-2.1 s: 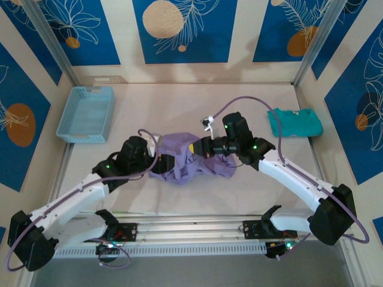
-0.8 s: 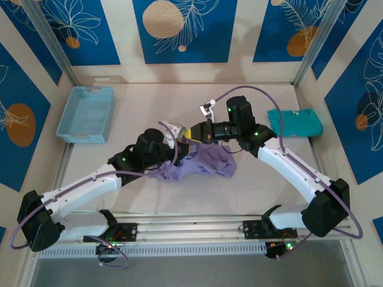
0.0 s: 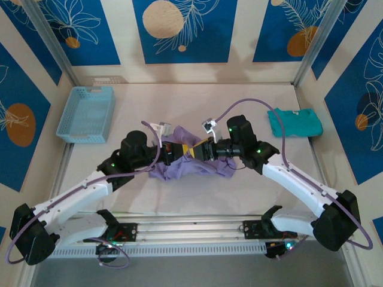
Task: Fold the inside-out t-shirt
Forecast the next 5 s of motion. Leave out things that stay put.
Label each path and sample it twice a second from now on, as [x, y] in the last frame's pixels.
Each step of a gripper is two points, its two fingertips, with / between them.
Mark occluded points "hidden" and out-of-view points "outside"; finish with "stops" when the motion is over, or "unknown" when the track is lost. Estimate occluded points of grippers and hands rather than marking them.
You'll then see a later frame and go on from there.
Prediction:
robot's left gripper: [186, 146]/[186, 146] [185, 146]/[185, 146] [185, 147]/[185, 147] [181, 145]/[183, 146] [168, 146]/[176, 149] [173, 147]/[176, 147] [180, 148]/[180, 148] [184, 152]/[184, 152] [184, 151]/[184, 151] [173, 155]/[178, 159] [167, 147]/[180, 159]
robot's right gripper: [190, 150]/[195, 147] [192, 150]/[192, 150] [188, 154]/[191, 150] [192, 150]/[192, 149] [192, 144]/[192, 144] [194, 145]/[195, 145] [209, 144]/[209, 144] [211, 154]/[215, 153] [199, 164]/[205, 163] [205, 150]/[205, 150] [201, 148]/[201, 148]

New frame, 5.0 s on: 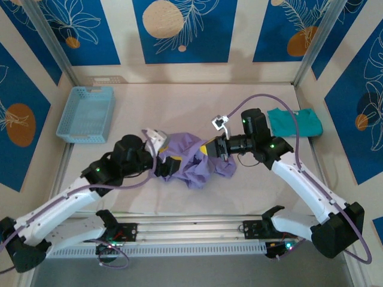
robot's left gripper: [168, 147]/[181, 159] [192, 160]/[192, 160] [199, 157]/[199, 157] [199, 156]/[199, 156] [188, 149]/[188, 149] [178, 149]/[188, 151] [179, 147]/[187, 154] [197, 153]/[201, 157] [201, 155]/[201, 155] [197, 150]/[197, 150] [198, 150]/[198, 150]
robot's right gripper: [201, 148]/[201, 148] [207, 147]/[207, 147] [213, 157]/[222, 155] [216, 160]/[217, 160] [208, 158]/[208, 158] [205, 160]/[205, 160] [205, 157]/[205, 156] [204, 157]/[204, 157] [205, 157]/[205, 157] [202, 166]/[207, 160] [207, 151]/[209, 150]

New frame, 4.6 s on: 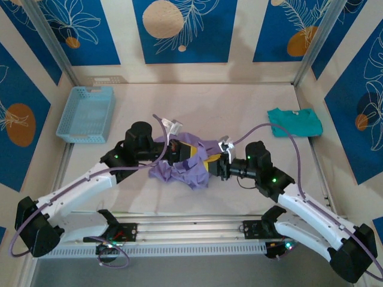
robot's left gripper: [196, 150]/[196, 150] [198, 148]/[198, 148] [200, 144]/[200, 144] [201, 144]/[201, 144] [200, 143]/[200, 143] [200, 142]/[200, 142] [197, 138]/[197, 138] [194, 139]/[196, 138] [177, 146]/[188, 149] [173, 146]/[186, 154] [184, 152]/[186, 153]
robot's right gripper: [204, 162]/[206, 160] [207, 154]/[211, 151] [202, 164]/[207, 159] [201, 153]/[201, 153] [198, 155]/[203, 150] [188, 152]/[196, 147] [197, 142]/[198, 142] [207, 142]/[208, 142] [210, 145]/[210, 144] [211, 148]/[212, 148] [214, 149]/[214, 149]

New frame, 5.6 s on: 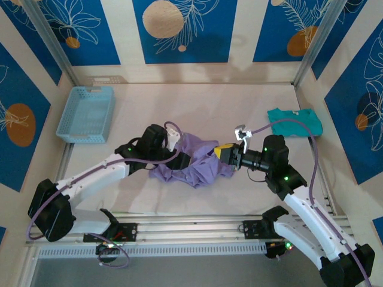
robot's left gripper: [181, 155]/[189, 160] [191, 157]/[191, 157] [195, 162]/[195, 162] [194, 159]/[194, 159] [194, 159]/[194, 159] [194, 161]/[194, 161] [190, 161]/[192, 163] [192, 161]/[196, 168] [198, 162]/[198, 162] [193, 164]/[193, 164] [193, 165]/[193, 165]
robot's right gripper: [216, 149]/[216, 148] [217, 149]/[217, 149] [223, 150]/[224, 150] [223, 159]/[227, 154] [201, 163]/[204, 158] [199, 154]/[200, 153] [200, 151]/[200, 151] [201, 149]/[201, 149] [202, 149]/[202, 149] [207, 156]/[210, 152] [199, 169]/[199, 164]

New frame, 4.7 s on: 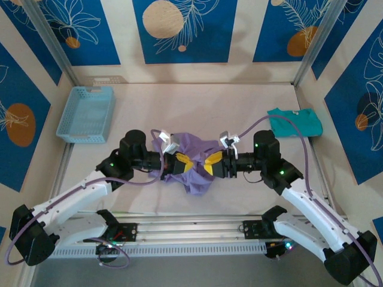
robot's left gripper: [192, 163]/[192, 163] [193, 165]/[193, 165] [193, 165]/[193, 165] [191, 161]/[192, 162] [188, 157]/[192, 164] [191, 154]/[191, 154] [175, 137]/[175, 137] [161, 141]/[173, 146] [184, 155]/[192, 162] [196, 157]/[196, 157] [187, 163]/[187, 163]
robot's right gripper: [204, 166]/[205, 162] [197, 165]/[198, 160] [196, 164]/[197, 160] [198, 161]/[198, 160] [198, 154]/[199, 154] [204, 154]/[204, 154] [196, 155]/[197, 155] [195, 144]/[195, 144] [193, 140]/[193, 140] [194, 139]/[194, 139] [202, 146]/[205, 144]

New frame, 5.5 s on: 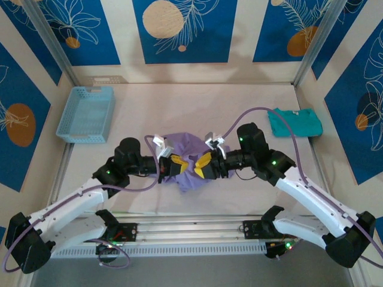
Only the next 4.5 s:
robot's left gripper: [187, 164]/[187, 164] [188, 165]/[188, 165] [187, 163]/[187, 163] [186, 161]/[186, 161] [187, 160]/[187, 160] [186, 158]/[186, 158] [180, 151]/[185, 157] [185, 154]/[191, 164] [192, 151]/[198, 160] [192, 149]/[199, 159]
robot's right gripper: [196, 170]/[196, 164] [191, 170]/[192, 163] [192, 168]/[193, 166] [195, 168]/[195, 167] [193, 169]/[193, 167] [193, 167]/[193, 167] [195, 159]/[195, 159] [199, 150]/[199, 150] [199, 149]/[200, 149] [207, 146]/[207, 146]

